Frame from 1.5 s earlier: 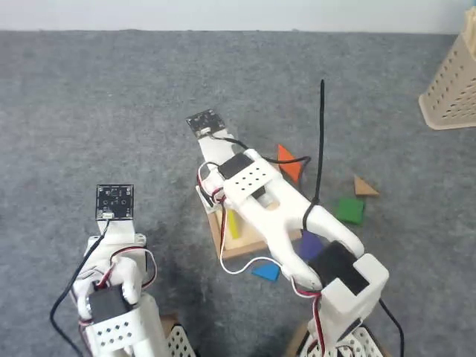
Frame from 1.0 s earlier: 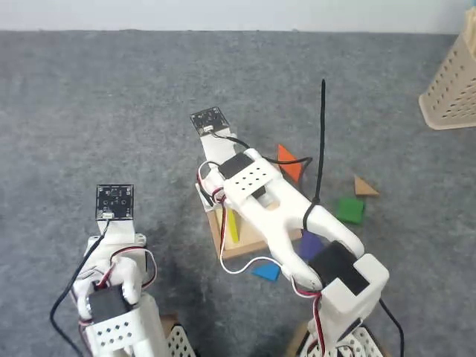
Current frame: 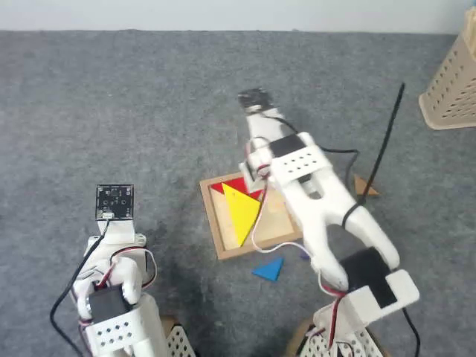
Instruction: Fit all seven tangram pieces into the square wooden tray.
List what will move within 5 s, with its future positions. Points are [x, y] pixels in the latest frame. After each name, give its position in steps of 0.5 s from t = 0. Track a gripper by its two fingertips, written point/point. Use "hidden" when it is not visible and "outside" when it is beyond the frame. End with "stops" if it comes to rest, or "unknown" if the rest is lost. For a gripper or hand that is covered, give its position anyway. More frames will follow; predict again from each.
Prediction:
yellow triangle: [241, 211] [234, 214] [228, 216] stops
right gripper: [262, 179]/[285, 173] [255, 192]/[277, 183] [248, 205]/[270, 194] [276, 194]/[298, 187] [287, 189]/[309, 183] [287, 190]/[309, 184] [287, 191]/[309, 185] [288, 191]/[310, 185] [288, 187]/[309, 180] [289, 182]/[308, 173] [290, 177]/[306, 165]

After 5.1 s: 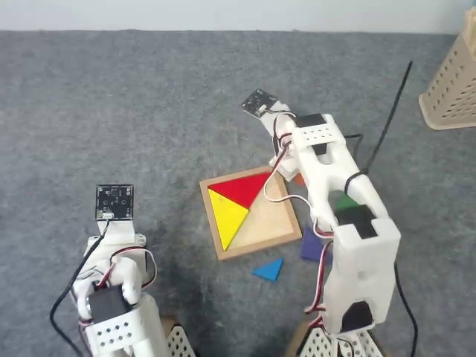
orange parallelogram: [296, 169] [288, 178] [281, 187] [273, 196] [271, 205] [277, 204] [275, 205] [273, 199] [272, 196] stops
right gripper: [290, 176]/[306, 164] [282, 182]/[298, 172] [274, 188]/[290, 180] [266, 195]/[283, 188] [263, 203]/[279, 196] [271, 198]/[287, 192] [269, 199]/[286, 193] [266, 196]/[283, 190] [287, 182]/[307, 176] [313, 174]/[336, 168] [353, 189]/[374, 180]

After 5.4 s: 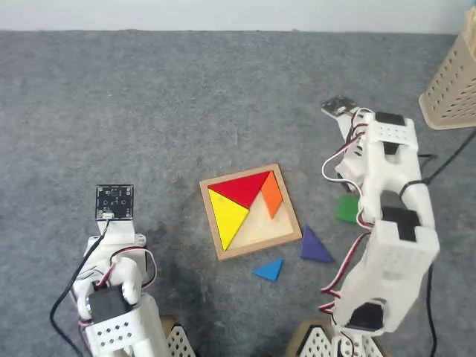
small brown triangle: hidden hidden hidden hidden [285, 188] [261, 205] [260, 209] [261, 210] [261, 208] stops
right gripper: [353, 191]/[373, 179] [357, 195]/[373, 183] [358, 193]/[372, 182] [327, 181]/[342, 171] [276, 190]/[291, 183] [252, 203]/[267, 198] [250, 205]/[266, 199] [251, 205]/[268, 199] [255, 206]/[272, 199] [259, 207]/[276, 199] [289, 213]/[308, 204]

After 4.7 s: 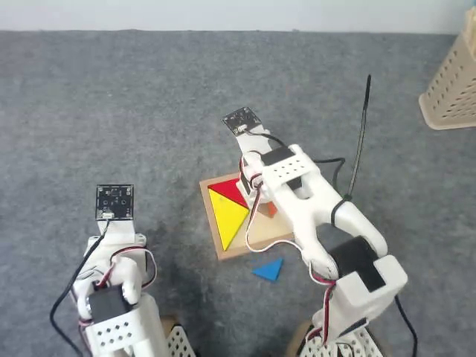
green square: hidden hidden [344, 215] [340, 212] [332, 205] [332, 205] [335, 202] hidden hidden hidden hidden
right gripper: [260, 208]/[277, 199] [308, 217]/[328, 207] [333, 220]/[357, 213] [325, 214]/[352, 210] [318, 207]/[346, 202] [320, 204]/[346, 200] [323, 201]/[348, 197] [326, 187]/[351, 183] [295, 205]/[317, 195] [264, 224]/[282, 207] [259, 229]/[273, 208]

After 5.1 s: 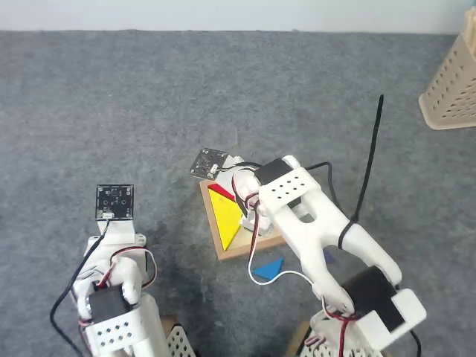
purple triangle: [314, 248] [314, 248] [314, 248] [314, 248] [314, 248] [314, 248] [314, 248] [314, 248] [322, 243] [333, 237] [338, 233]
right gripper: [260, 229]/[272, 208] [257, 231]/[267, 209] [257, 233]/[267, 208] [273, 232]/[287, 208] [298, 245]/[315, 222] [308, 249]/[327, 228] [309, 255]/[329, 234] [306, 253]/[325, 234] [317, 245]/[336, 229] [330, 235]/[352, 224] [335, 234]/[357, 225]

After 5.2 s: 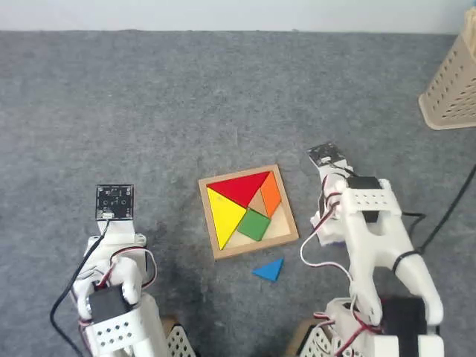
purple triangle: [337, 233] [334, 229] [325, 226] [320, 225] [319, 225] [319, 225] [322, 218] [320, 221] [318, 225] [329, 224] [341, 222]
right gripper: [332, 239]/[353, 228] [329, 237]/[349, 225] [324, 226]/[344, 216] [318, 218]/[340, 214] [315, 211]/[337, 215] [314, 205]/[334, 215] [315, 204]/[335, 214] [325, 191]/[344, 201] [315, 212]/[334, 207] [319, 228]/[340, 216] [334, 225]/[356, 216]

